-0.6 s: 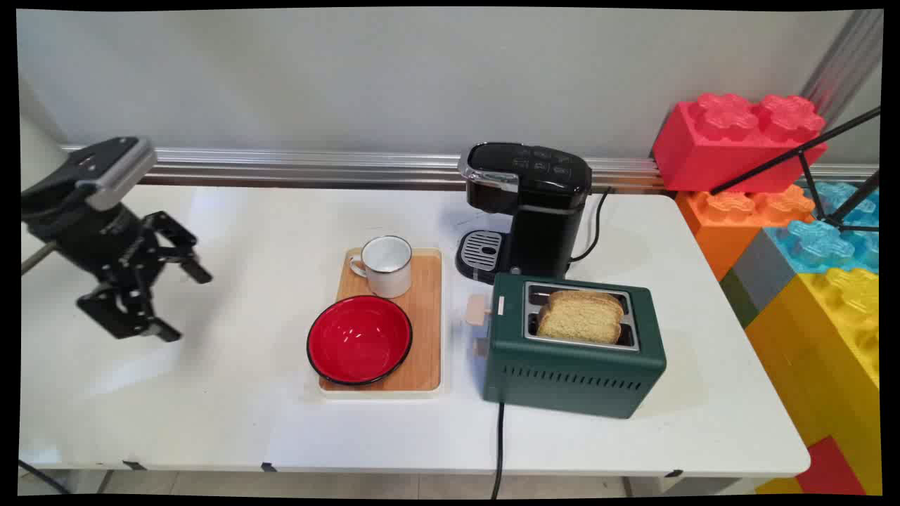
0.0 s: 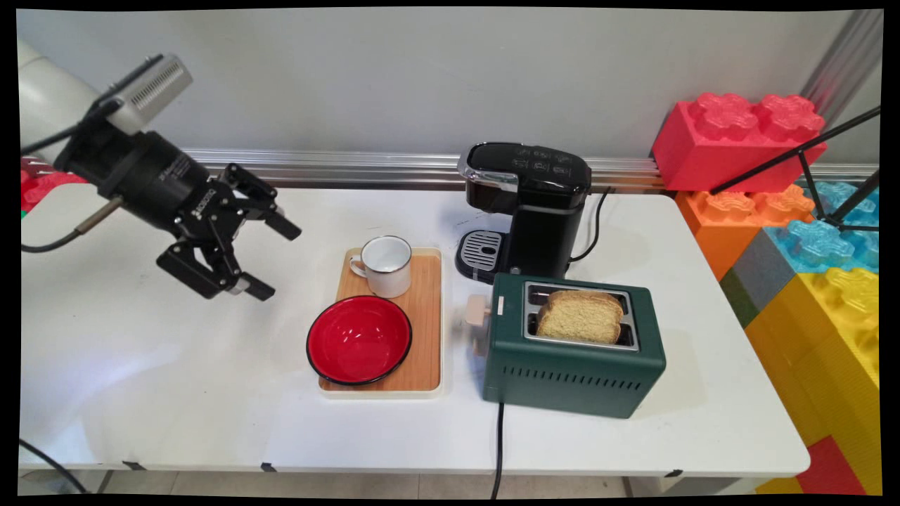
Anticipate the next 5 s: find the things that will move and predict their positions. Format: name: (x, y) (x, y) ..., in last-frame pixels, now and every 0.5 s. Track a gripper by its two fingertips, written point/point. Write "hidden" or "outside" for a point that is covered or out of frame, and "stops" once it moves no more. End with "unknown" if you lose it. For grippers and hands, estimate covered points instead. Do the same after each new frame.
black robot gripper: (295, 235)/(269, 295) (329, 241)/(309, 284) (362, 247)/(350, 273) (396, 254)/(390, 264) (429, 273)/(423, 282) (462, 293)/(456, 301) (470, 297)/(464, 305) (476, 300)/(471, 309) (482, 304)/(477, 312) (483, 310)/(478, 318) (483, 315)/(477, 322)

